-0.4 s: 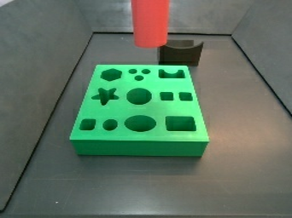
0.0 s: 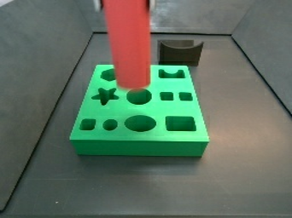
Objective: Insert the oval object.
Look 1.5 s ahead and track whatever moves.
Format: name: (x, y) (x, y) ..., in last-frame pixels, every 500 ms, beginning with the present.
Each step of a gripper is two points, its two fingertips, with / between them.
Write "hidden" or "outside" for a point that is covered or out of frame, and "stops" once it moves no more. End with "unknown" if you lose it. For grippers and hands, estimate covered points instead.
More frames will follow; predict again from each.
red oval peg: (129, 37) (138, 76) (139, 85) (139, 99)
robot gripper: (99, 11)/(151, 10) (113, 63)/(159, 65) (115, 75)/(160, 77) (117, 90)/(158, 93)

